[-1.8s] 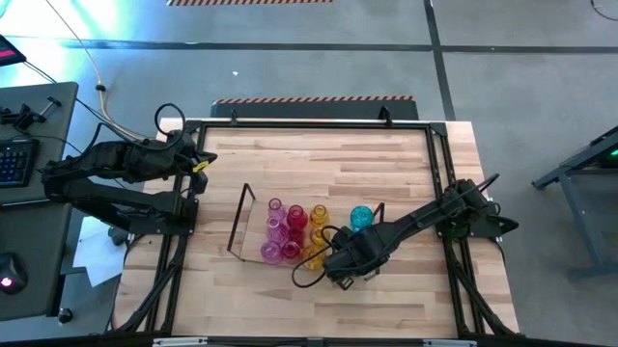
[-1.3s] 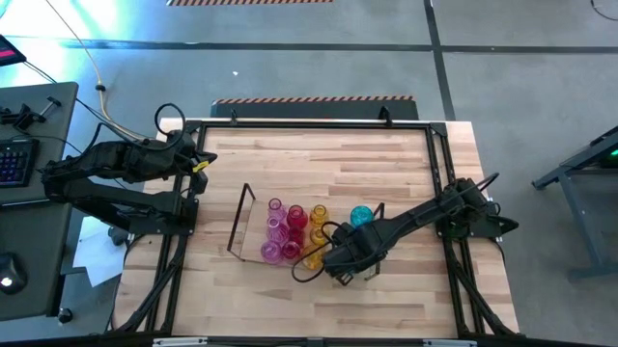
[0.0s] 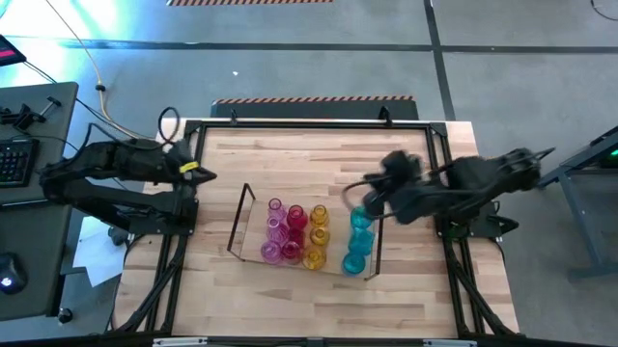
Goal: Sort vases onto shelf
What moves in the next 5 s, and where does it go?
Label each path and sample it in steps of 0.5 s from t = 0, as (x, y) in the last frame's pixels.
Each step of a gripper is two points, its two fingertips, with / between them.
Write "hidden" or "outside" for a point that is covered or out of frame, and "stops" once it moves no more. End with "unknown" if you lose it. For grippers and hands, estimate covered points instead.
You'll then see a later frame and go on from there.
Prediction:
robot's left gripper: (218, 174)/(218, 174) (200, 175)/(200, 175) (192, 181)/(192, 181) (206, 180)/(206, 180) (206, 183)/(206, 183) (206, 179)/(206, 179) (204, 174)/(204, 174) (210, 182)/(210, 182) (238, 169)/(238, 169) (232, 154)/(232, 154) (203, 151)/(203, 151)
robot's right gripper: (360, 181)/(361, 180) (415, 150)/(415, 150) (443, 143)/(443, 143) (456, 149)/(456, 149) (449, 154)/(449, 154) (447, 163)/(447, 163) (453, 160)/(453, 160) (457, 172)/(457, 172) (468, 156)/(468, 156) (455, 148)/(455, 148) (466, 179)/(466, 179)

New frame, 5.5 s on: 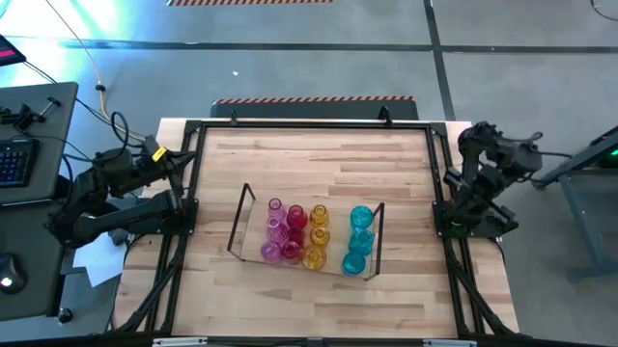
robot's right gripper: (452, 216)/(452, 216) (448, 214)/(448, 214) (446, 168)/(446, 168) (454, 130)/(454, 130) (483, 134)/(483, 134) (478, 129)/(478, 128) (476, 148)/(476, 148) (453, 177)/(453, 177) (453, 146)/(453, 146) (439, 157)/(439, 157) (425, 178)/(425, 178)

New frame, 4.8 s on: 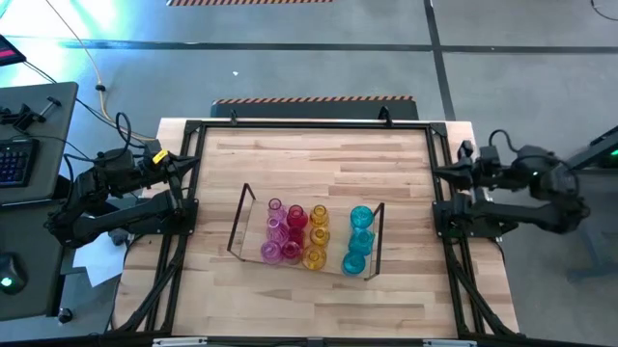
robot's left gripper: (200, 159)/(200, 159) (199, 155)/(199, 155) (226, 159)/(226, 159) (244, 174)/(244, 174) (246, 180)/(246, 180) (248, 196)/(248, 196) stops
robot's right gripper: (432, 170)/(432, 170) (413, 181)/(413, 181) (403, 182)/(403, 182) (393, 187)/(393, 187) (388, 184)/(388, 184) stops

